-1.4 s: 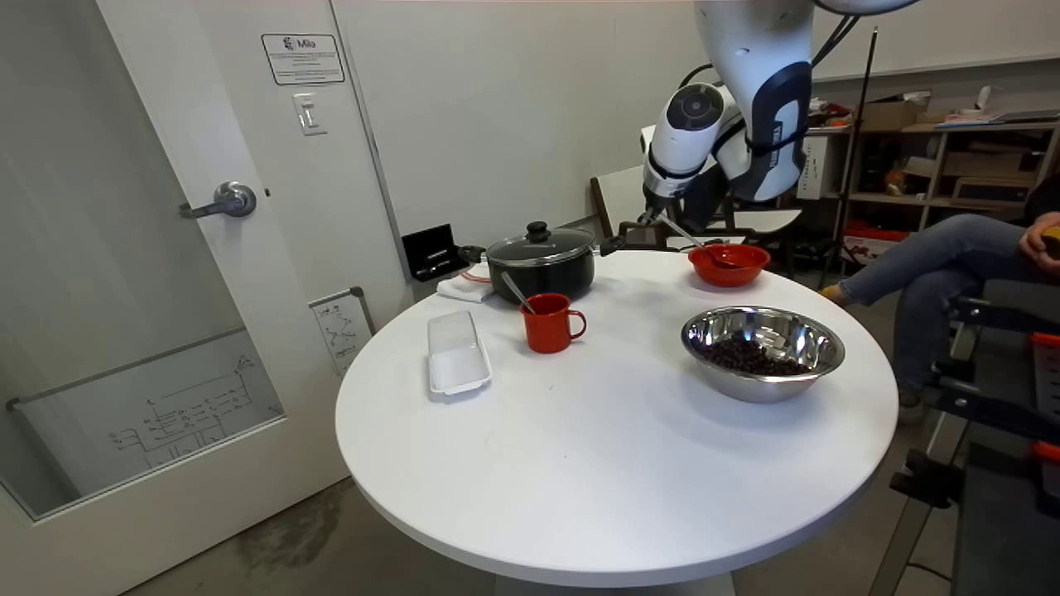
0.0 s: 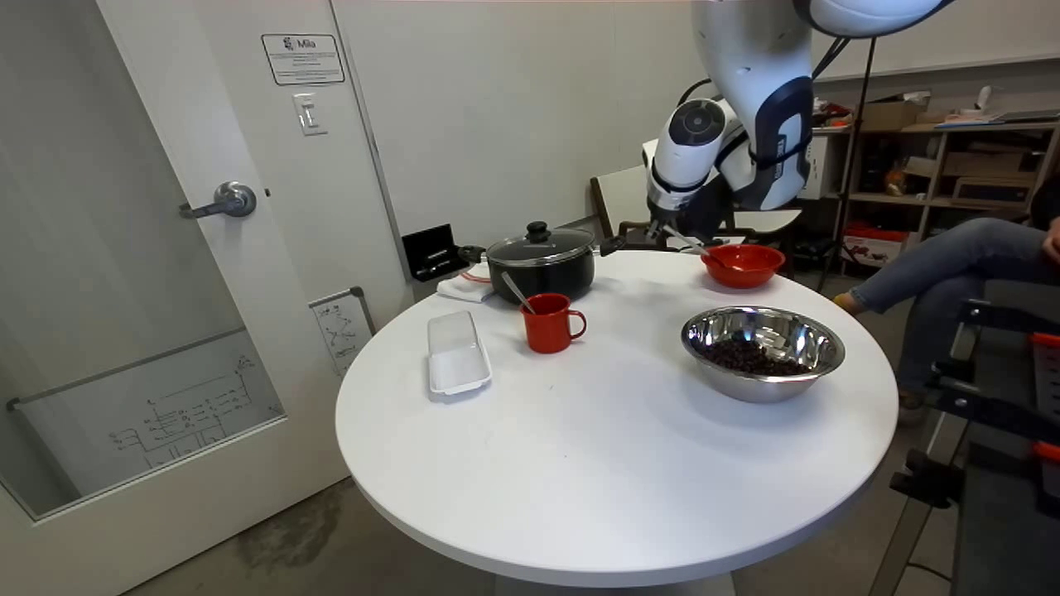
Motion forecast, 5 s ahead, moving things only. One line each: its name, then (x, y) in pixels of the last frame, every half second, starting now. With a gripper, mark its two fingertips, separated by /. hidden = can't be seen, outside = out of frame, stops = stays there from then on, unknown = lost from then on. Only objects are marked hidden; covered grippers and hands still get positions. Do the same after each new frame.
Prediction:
gripper: (654, 233)/(653, 234) (652, 236)/(652, 237) (650, 240)/(650, 241) (650, 242)/(650, 243) (651, 247)/(651, 248) (651, 247)/(651, 249) (650, 248)/(650, 249) (650, 247)/(649, 249) (650, 247)/(649, 249) (653, 244)/(648, 257) (655, 240)/(647, 262)

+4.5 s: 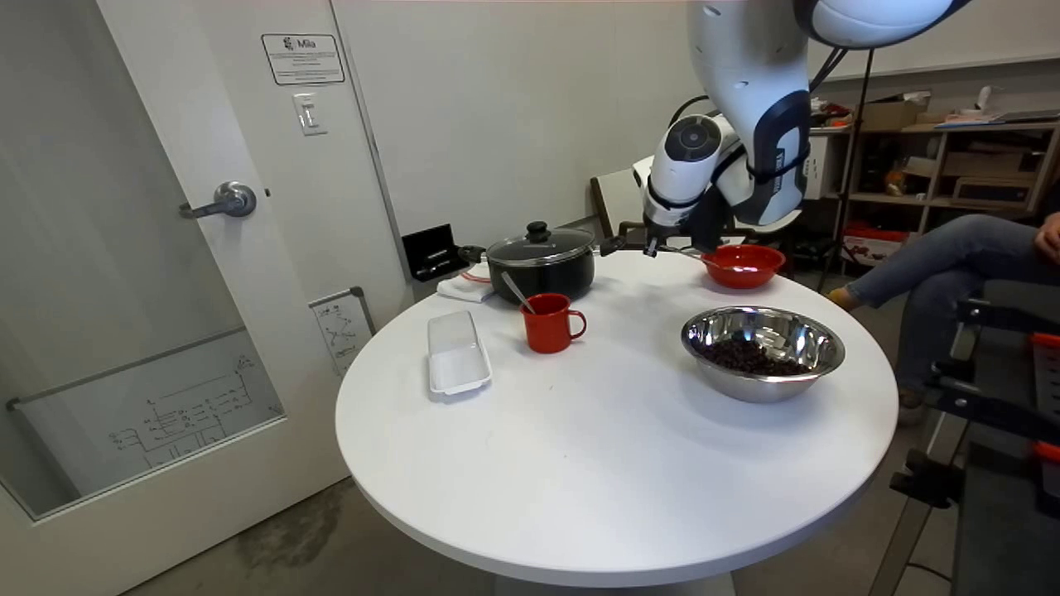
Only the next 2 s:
gripper: (653, 245)/(649, 256) (655, 240)/(647, 262) (654, 221)/(642, 256) (668, 220)/(660, 254) (722, 224)/(721, 255)

